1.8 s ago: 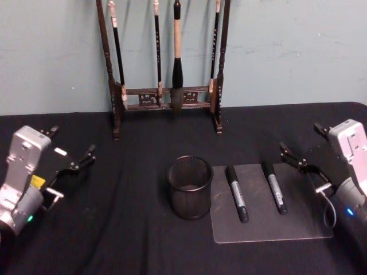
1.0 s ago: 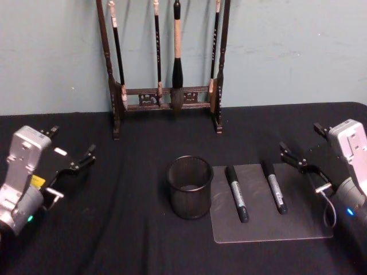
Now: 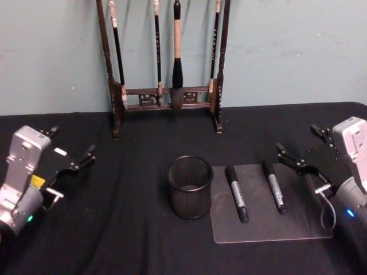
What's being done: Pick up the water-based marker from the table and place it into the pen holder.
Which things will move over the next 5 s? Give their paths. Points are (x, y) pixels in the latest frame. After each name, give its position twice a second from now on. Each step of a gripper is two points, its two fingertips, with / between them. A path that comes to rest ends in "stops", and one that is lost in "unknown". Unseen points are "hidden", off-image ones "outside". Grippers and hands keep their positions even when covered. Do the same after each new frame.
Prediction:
black marker with white label: (275, 188) (275, 188) (275, 188) (275, 188) (275, 188) (275, 188) (275, 188) (275, 188) (274, 187) (273, 183) (271, 177)
robot's right gripper: (280, 146)/(314, 129) (268, 158)/(300, 141) (261, 173)/(291, 159) (261, 181)/(289, 168) (260, 186)/(288, 173) (259, 187)/(286, 174) (258, 188)/(285, 175) (258, 187)/(284, 175) (264, 184)/(278, 178) (269, 183)/(275, 180) (269, 179)/(275, 176)

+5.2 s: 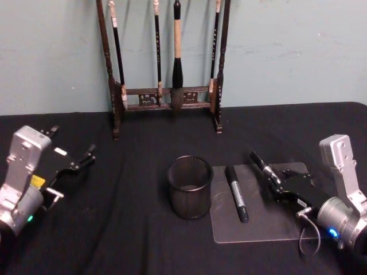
black marker with white label: (270, 174) (264, 166) (258, 157) (248, 148) (228, 141) (202, 137) (182, 138) (171, 139) (174, 153) (186, 188) (185, 183)
robot's right gripper: (268, 173)/(273, 170) (265, 160)/(271, 158) (259, 156)/(264, 152) (247, 151)/(253, 147) (226, 143)/(231, 139) (200, 138)/(205, 134) (178, 144)/(183, 138) (169, 142)/(174, 137) (167, 143)/(175, 135) (161, 149)/(181, 129) (160, 151)/(184, 127)

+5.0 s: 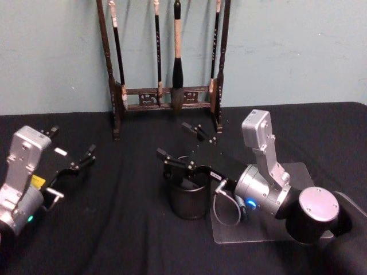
robot's right gripper: (160, 151)/(184, 127) (177, 148)/(202, 125) (206, 144)/(235, 124) (223, 147)/(255, 130) (227, 156)/(258, 141) (224, 170)/(253, 155) (220, 182)/(248, 167) (220, 186)/(248, 172) (220, 190)/(247, 176) stops

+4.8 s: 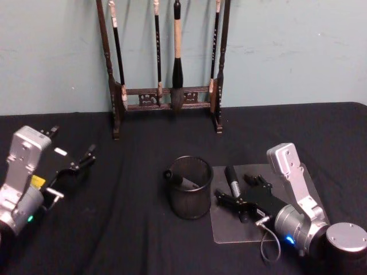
black marker with white label: (237, 194) (237, 192) (236, 191) (235, 188) (234, 182) (235, 171) (236, 160) (234, 150) (221, 143) (203, 136) (191, 136)
robot's right gripper: (219, 192)/(247, 177) (223, 189)/(242, 179) (230, 186)/(236, 182) (229, 186)/(235, 183) (228, 176)/(234, 173) (228, 165)/(235, 161) (232, 156)/(238, 152) (228, 147)/(234, 144) (213, 139)/(219, 135) (196, 133)/(202, 128) (185, 133)/(191, 128)

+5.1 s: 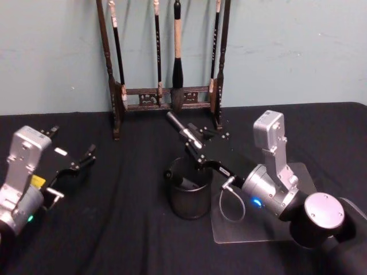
black marker with white label: (189, 136) (176, 135) (171, 135) (181, 158) (188, 171) stops
robot's right gripper: (182, 133)/(188, 128) (171, 133)/(177, 128) (166, 133)/(172, 128) (167, 133)/(173, 128) (160, 138)/(178, 122) (162, 143)/(188, 121) (185, 141)/(213, 120) (204, 135)/(236, 117) (221, 148)/(253, 134) (232, 164)/(264, 151) (237, 171)/(269, 159)

